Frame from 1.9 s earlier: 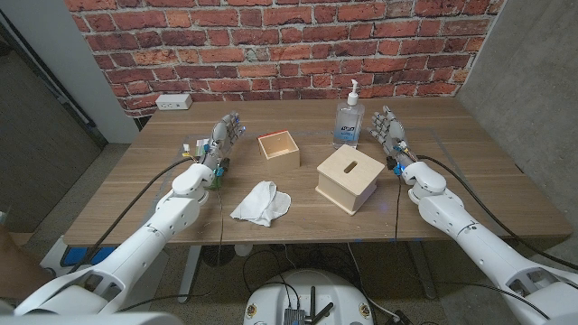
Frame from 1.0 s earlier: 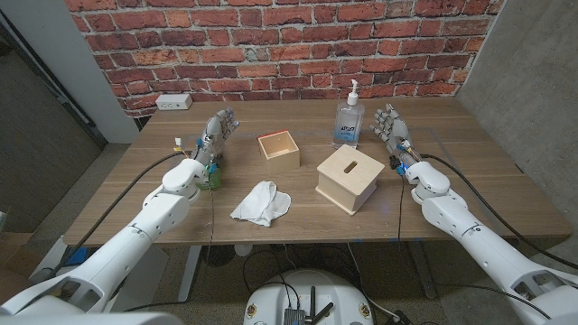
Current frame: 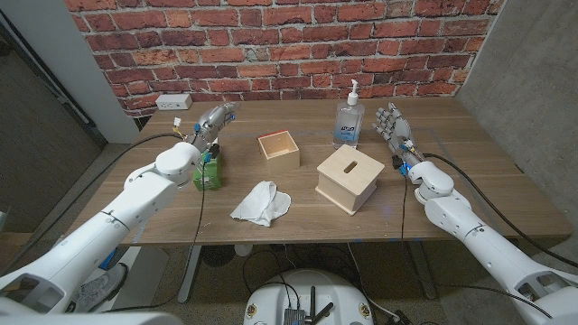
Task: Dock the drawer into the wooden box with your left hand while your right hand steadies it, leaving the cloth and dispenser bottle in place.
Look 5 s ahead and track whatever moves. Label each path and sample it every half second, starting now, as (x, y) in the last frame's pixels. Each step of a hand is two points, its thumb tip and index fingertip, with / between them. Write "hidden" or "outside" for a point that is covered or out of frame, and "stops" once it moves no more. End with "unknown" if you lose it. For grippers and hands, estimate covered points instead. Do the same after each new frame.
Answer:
left robot hand: (234, 116)/(238, 105) (245, 110)/(242, 100) (256, 103)/(247, 96) (264, 110)/(254, 101) (270, 116)/(258, 106) (273, 121)/(258, 110) (275, 126)/(258, 116) (275, 131)/(259, 120) (276, 136)/(260, 123) (277, 140)/(262, 126) (278, 143)/(265, 128)

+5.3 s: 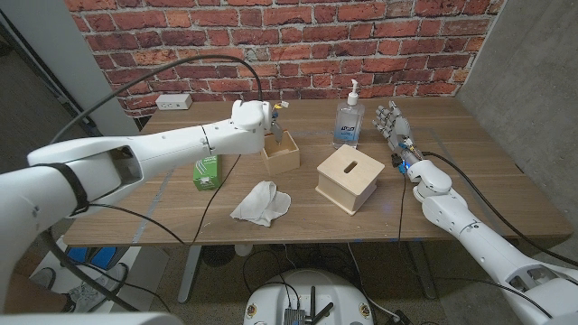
left robot hand: (279, 144)/(266, 130) (279, 146)/(268, 132) (278, 145)/(268, 133) (278, 144)/(269, 134) (278, 143)/(270, 135) (278, 143)/(270, 136) (276, 142)/(269, 136) (274, 141)/(267, 135) (272, 138)/(266, 132) stops

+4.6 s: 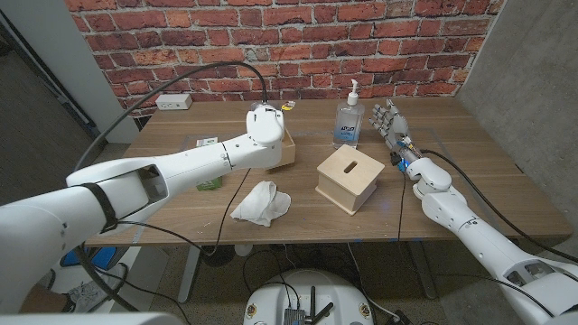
small wooden drawer with red front: (275, 146) (277, 145) (281, 144) (286, 144) (291, 146) (293, 147) (295, 148) (297, 149) (302, 151) (305, 154) (305, 155)
left robot hand: (272, 135)/(265, 128) (273, 134)/(266, 127) (276, 132)/(268, 127) (280, 132)/(272, 127) (283, 134)/(275, 129) (285, 136)/(277, 131) (287, 138)/(278, 132) (289, 139)/(280, 133) (292, 141)/(283, 135) (295, 143)/(286, 137) (295, 144)/(286, 139)
right robot hand: (369, 120)/(376, 106) (369, 119)/(375, 106) (369, 120)/(375, 106) (368, 121)/(374, 106) (369, 122)/(374, 107) (372, 121)/(377, 106) (376, 120)/(381, 105) (377, 121)/(380, 107) (376, 124)/(376, 110) (372, 125)/(368, 114) (366, 131)/(361, 121)

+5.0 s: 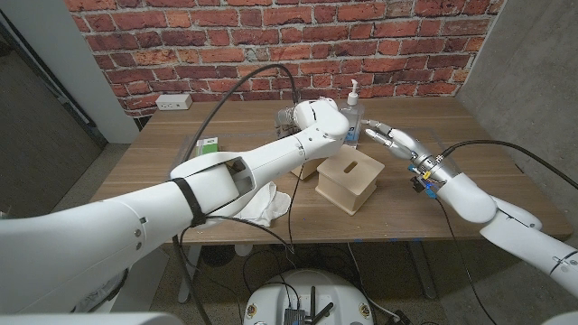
small wooden drawer with red front: (305, 155) (306, 157) (309, 158) (312, 159) (314, 159) stops
left robot hand: (295, 144)/(286, 139) (296, 146)/(287, 141) (299, 147)/(290, 142) (302, 148)/(292, 143) (304, 148)/(294, 144) stops
right robot hand: (366, 131)/(361, 121) (360, 143)/(359, 131) (359, 153)/(356, 137) (359, 162)/(356, 143) (359, 169)/(356, 148) (358, 177)/(355, 154) (358, 184)/(354, 159) (358, 191)/(353, 165) (358, 197)/(352, 170) stops

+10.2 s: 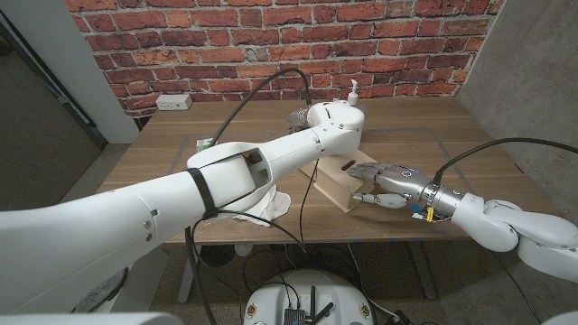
left robot hand: (309, 146)/(299, 143) (310, 145)/(300, 142) (310, 145)/(300, 142) (309, 145)/(299, 141) (309, 143)/(299, 139) (312, 140)/(302, 136) (315, 137)/(304, 134) (317, 135)/(305, 131) (316, 131)/(304, 127) (314, 129)/(301, 124) (312, 127)/(297, 123)

